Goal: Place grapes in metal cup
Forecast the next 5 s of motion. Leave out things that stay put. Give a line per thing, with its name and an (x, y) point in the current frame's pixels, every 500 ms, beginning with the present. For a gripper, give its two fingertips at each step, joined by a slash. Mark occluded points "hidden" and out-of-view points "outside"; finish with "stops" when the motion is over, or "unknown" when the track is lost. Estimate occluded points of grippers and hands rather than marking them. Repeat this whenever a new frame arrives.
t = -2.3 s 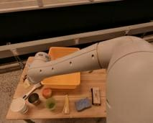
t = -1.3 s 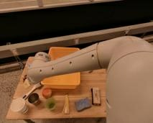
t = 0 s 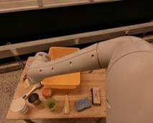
robot's right gripper: (25, 87)/(40, 78) (24, 84)/(38, 74) (23, 79)/(35, 70) (22, 78)/(31, 67) (22, 79)/(28, 66) (23, 78)/(29, 66) (22, 78)/(28, 67) (20, 82)/(25, 70) (19, 83)/(24, 72) (21, 81)/(24, 73) (22, 78)/(24, 75)

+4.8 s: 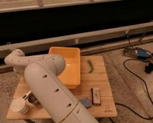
robot's right gripper: (22, 79)/(24, 75) (22, 78)/(23, 75) (20, 76)/(21, 73) (19, 76)/(22, 70) (21, 78)/(28, 67) (23, 81)/(31, 69) (24, 81)/(32, 69) (26, 82)/(33, 70) (26, 83)/(33, 71) (28, 83)/(35, 71) (30, 82)/(38, 71)

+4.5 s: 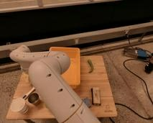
bunch of dark red grapes: hidden hidden (34, 77) (34, 76) (32, 73) (28, 71) (24, 74) (21, 78) (21, 84) (19, 92) (23, 94)
robot's right gripper: (28, 83)/(35, 71) (30, 82)/(38, 71) (33, 80)/(37, 75) (34, 76)/(35, 75) (31, 73)/(32, 72) (28, 72)/(29, 71) (25, 74)/(25, 73) (22, 79)/(23, 78) (22, 84)/(22, 83) (21, 93)/(21, 92) (24, 96)/(24, 94)

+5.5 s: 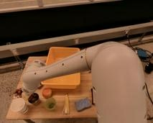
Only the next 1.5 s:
bunch of dark red grapes: (25, 95) (27, 95) (28, 96) (29, 97)
robot's right gripper: (25, 96)/(26, 95) (26, 97)/(29, 94) (24, 103)/(33, 90) (23, 104)/(35, 88)

